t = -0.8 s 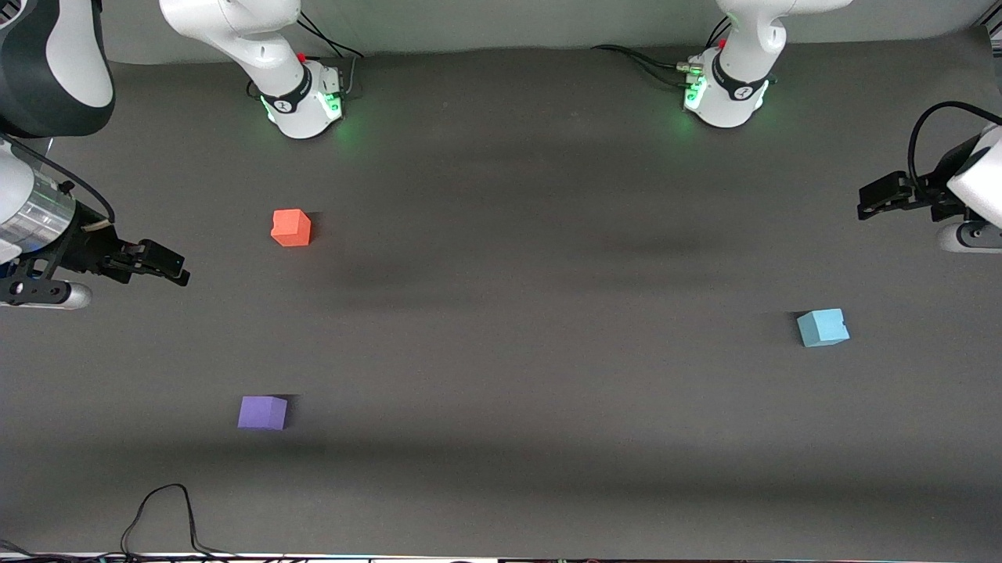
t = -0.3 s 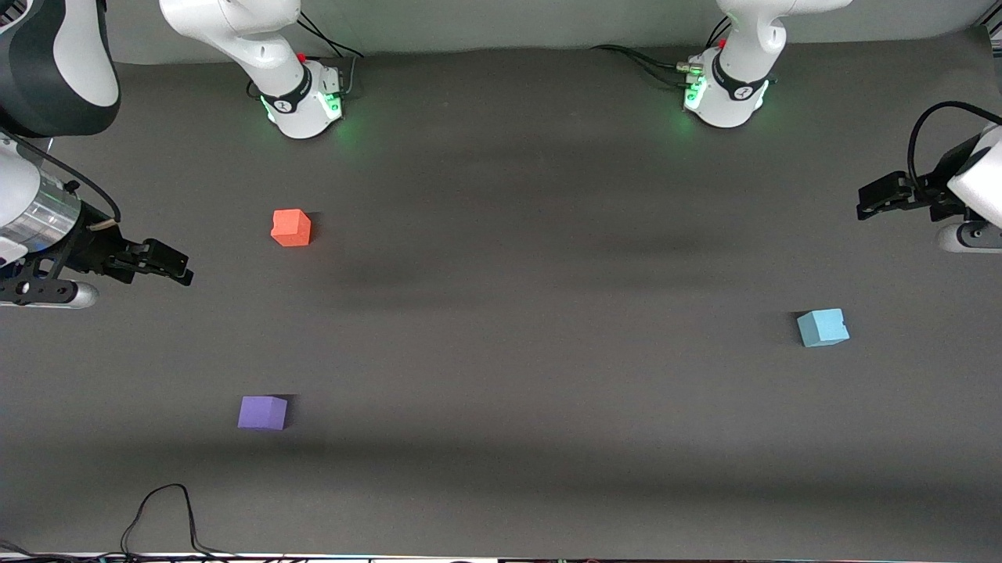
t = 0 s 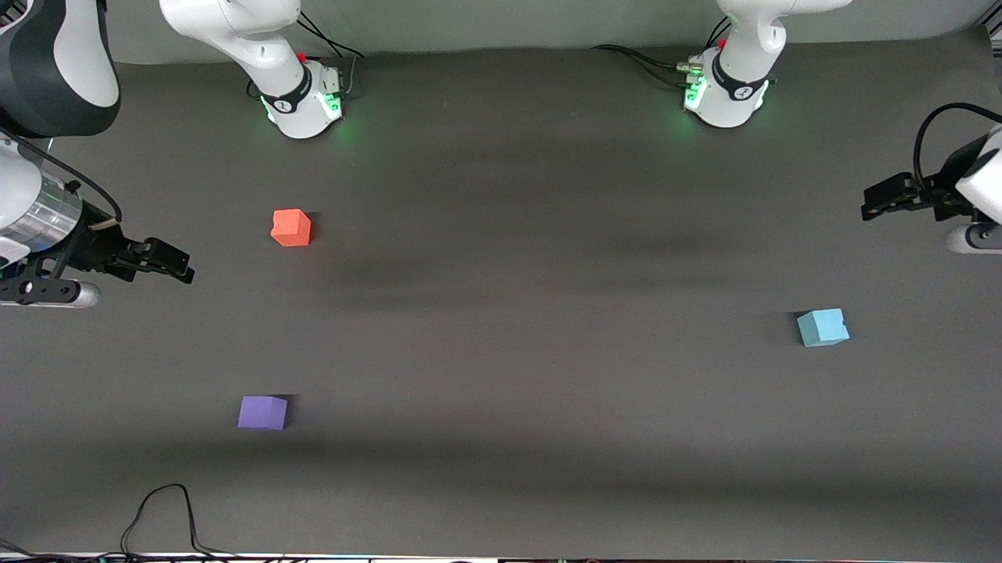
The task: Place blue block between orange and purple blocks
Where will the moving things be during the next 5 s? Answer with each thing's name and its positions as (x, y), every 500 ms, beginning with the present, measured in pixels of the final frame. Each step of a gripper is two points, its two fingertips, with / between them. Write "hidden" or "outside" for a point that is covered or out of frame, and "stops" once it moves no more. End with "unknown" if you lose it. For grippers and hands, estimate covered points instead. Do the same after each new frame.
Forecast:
light blue block: (822, 327) (822, 327) (822, 327) (822, 327) (820, 327) (810, 326) (800, 325) hidden hidden hidden (493, 283)
robot's left gripper: (869, 214)/(936, 215) (933, 252)/(998, 252) (870, 303)/(924, 304) (818, 335)/(864, 337) (803, 332)/(844, 334) (820, 335)/(845, 336) (766, 328)/(795, 328) (573, 288)/(600, 286) (484, 285)/(508, 282) (479, 287)/(505, 284) (488, 300)/(534, 291)

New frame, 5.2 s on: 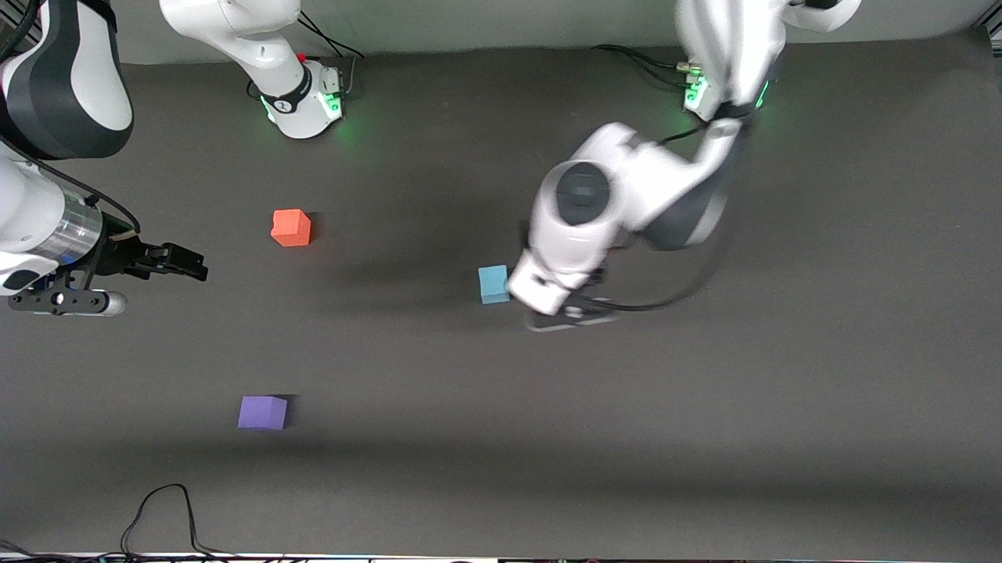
light blue block: (493, 283) (493, 283) (493, 283) (493, 283) (493, 283) (451, 289) (376, 299) (301, 309) (283, 312) stops
robot's left gripper: (524, 297)/(574, 288) (746, 279)/(803, 276) (855, 246)/(917, 251) (865, 237)/(932, 241) (860, 223)/(929, 228) (857, 224)/(925, 229) stops
robot's right gripper: (152, 273)/(203, 275) (263, 252)/(316, 248) (436, 253)/(483, 242) (464, 287)/(504, 279) (469, 299)/(507, 291) (477, 299)/(500, 295) (398, 305)/(424, 301) (285, 324)/(309, 321) (272, 324)/(294, 322) (273, 326)/(301, 324) (221, 317)/(266, 312)

